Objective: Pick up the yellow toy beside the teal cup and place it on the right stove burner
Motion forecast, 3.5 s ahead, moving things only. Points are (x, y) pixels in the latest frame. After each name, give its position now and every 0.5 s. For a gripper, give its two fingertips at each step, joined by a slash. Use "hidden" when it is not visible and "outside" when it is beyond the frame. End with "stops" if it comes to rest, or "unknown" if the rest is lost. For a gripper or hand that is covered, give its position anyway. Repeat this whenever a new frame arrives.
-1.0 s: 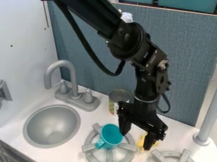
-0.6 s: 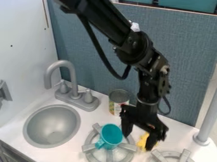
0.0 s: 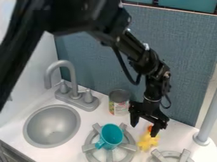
yellow toy: (148, 140) (148, 140) (150, 137) (157, 135) (167, 153) (170, 156) (173, 159) (175, 161)
black robot gripper: (134, 127)/(153, 137) (136, 137)/(153, 146) (143, 138)/(155, 144) (152, 136)/(160, 141) (159, 150)/(169, 156) (153, 145)/(169, 154) (147, 140)/(168, 152) (143, 137)/(168, 150)

